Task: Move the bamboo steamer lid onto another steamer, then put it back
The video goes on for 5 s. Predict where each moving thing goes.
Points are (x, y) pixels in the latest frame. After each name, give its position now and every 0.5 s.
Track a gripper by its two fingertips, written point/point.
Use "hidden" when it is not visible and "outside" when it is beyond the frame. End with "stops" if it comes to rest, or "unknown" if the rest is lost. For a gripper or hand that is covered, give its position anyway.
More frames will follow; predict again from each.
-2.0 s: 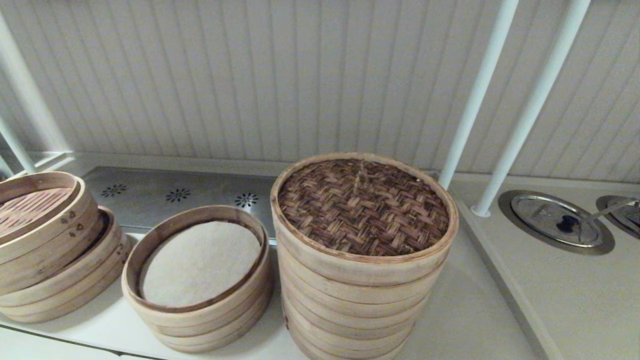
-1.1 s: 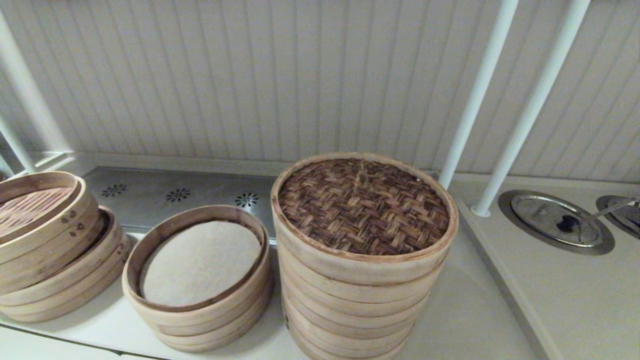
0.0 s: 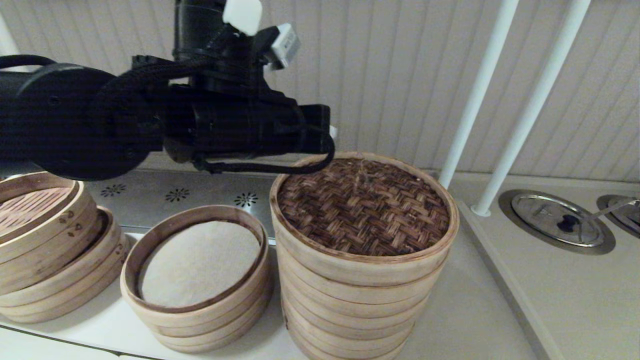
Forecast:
woven bamboo steamer lid: (365, 218) (365, 218) (365, 218) (365, 218) (365, 218) (365, 218) (368, 210) (368, 195) (338, 187) (267, 177) (202, 189)
robot's left gripper: (344, 149)/(360, 150) (363, 175)/(410, 183) (366, 181)/(423, 193) (363, 185)/(414, 199) (389, 190)/(391, 191) (391, 190)/(392, 190) (388, 176)/(390, 176) (387, 161)/(389, 161) (371, 148)/(373, 148) (296, 139)/(297, 139) (232, 144)/(234, 144)

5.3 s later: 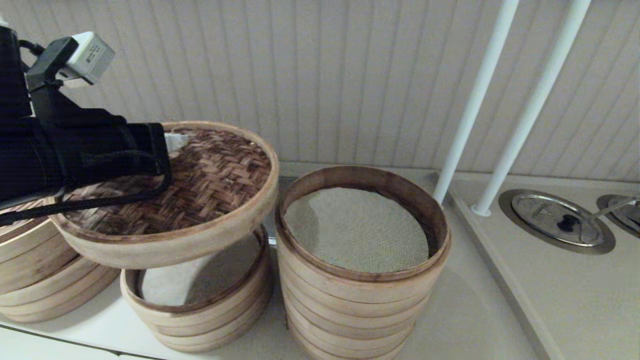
woven bamboo steamer lid: (167, 195) (144, 206) (133, 218) (140, 232) (148, 246) (159, 256) (165, 258) (176, 257) (187, 251) stops
robot's left gripper: (211, 153)/(212, 153) (184, 159)/(185, 159) (177, 175)/(178, 175) (179, 192)/(181, 192) (184, 211)/(185, 211) (191, 220)/(192, 220) (195, 224)/(196, 224) (199, 228)/(200, 228) (208, 226)/(209, 226) (213, 228)/(214, 228) (213, 229)/(214, 229)

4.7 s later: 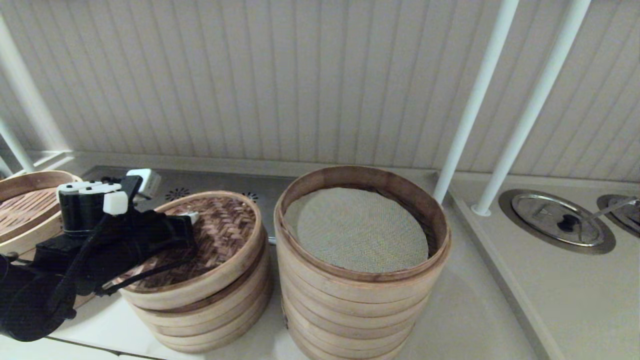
robot's left gripper: (213, 230)/(214, 230) (212, 228)/(213, 228) (213, 225)/(214, 225) (218, 227)/(219, 227) (218, 230)/(219, 230) (219, 232)/(220, 232) (216, 237)/(217, 237) (214, 239)/(216, 239) (196, 229)/(225, 230) (169, 215)/(212, 216) (122, 218)/(159, 219)

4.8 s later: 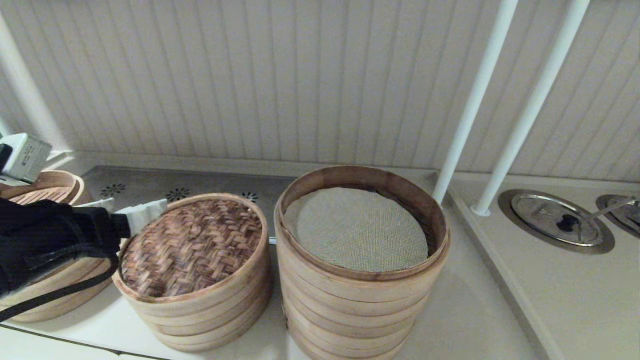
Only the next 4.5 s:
robot's left gripper: (140, 215)/(189, 215) (84, 234)/(86, 234) (5, 311)/(6, 311) outside outside outside outside outside outside outside

